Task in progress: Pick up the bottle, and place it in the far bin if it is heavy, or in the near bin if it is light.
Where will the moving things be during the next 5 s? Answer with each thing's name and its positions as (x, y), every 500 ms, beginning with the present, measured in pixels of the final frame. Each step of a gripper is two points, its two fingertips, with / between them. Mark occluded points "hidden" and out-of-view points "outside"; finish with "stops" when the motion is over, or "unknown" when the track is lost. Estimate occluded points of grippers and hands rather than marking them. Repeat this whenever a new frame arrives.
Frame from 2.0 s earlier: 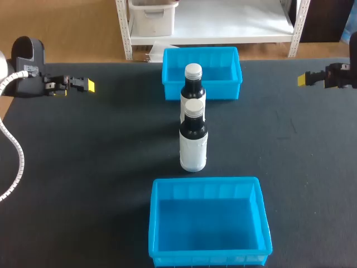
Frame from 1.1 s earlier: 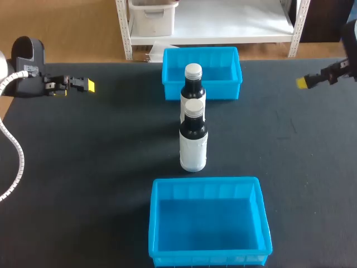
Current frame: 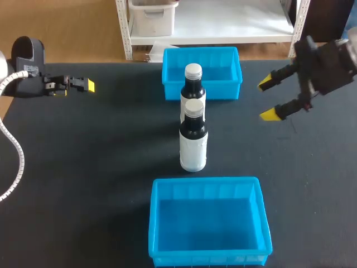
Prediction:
dark bottle with white label and cap: (194, 137) (194, 137) (194, 137) (194, 137) (196, 136) (206, 129) (216, 122) (255, 109) (264, 103) (230, 142) (194, 172)
robot's right gripper: (263, 116)/(261, 89) (226, 132)/(225, 105) (199, 132)/(199, 108) (191, 133)/(191, 110) (188, 131)/(188, 115) (188, 126)/(188, 115) (209, 109)/(211, 98) (249, 95)/(252, 85) (258, 88)/(262, 76) (224, 128)/(222, 112) (186, 163)/(181, 145)

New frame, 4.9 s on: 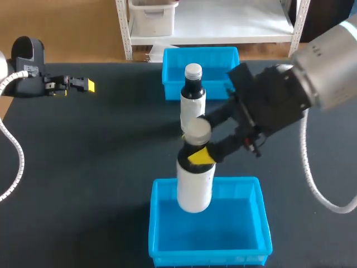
dark bottle with white label and cap: (196, 167) (189, 192) (188, 198) (188, 204) stops
dark bottle with white label and cap: (193, 101) (193, 101) (193, 101) (193, 101) (193, 101) (193, 101) (193, 101) (193, 101) (193, 101) (194, 100) (199, 95)
robot's right gripper: (190, 158)/(185, 140) (184, 185)/(177, 167) (180, 197)/(173, 180) (188, 201)/(175, 169) (237, 155)/(233, 128) (244, 107)/(248, 83) (220, 90)/(222, 67) (197, 93)/(197, 71) (190, 93)/(190, 73) (187, 90)/(187, 79) (188, 86)/(188, 77)

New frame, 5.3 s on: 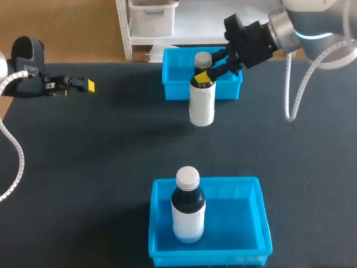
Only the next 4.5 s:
dark bottle with white label and cap: (202, 92) (228, 68) (253, 45) (234, 38) (205, 35) (191, 44) (188, 49) (186, 54) stops
robot's right gripper: (197, 79)/(197, 69) (229, 63)/(231, 54) (251, 32)/(254, 22) (231, 15)/(234, 5) (198, 21)/(201, 12) (185, 31)/(187, 23) (178, 41)/(181, 32) (180, 45)/(189, 28) (220, 42)/(226, 29) (260, 37)/(262, 27)

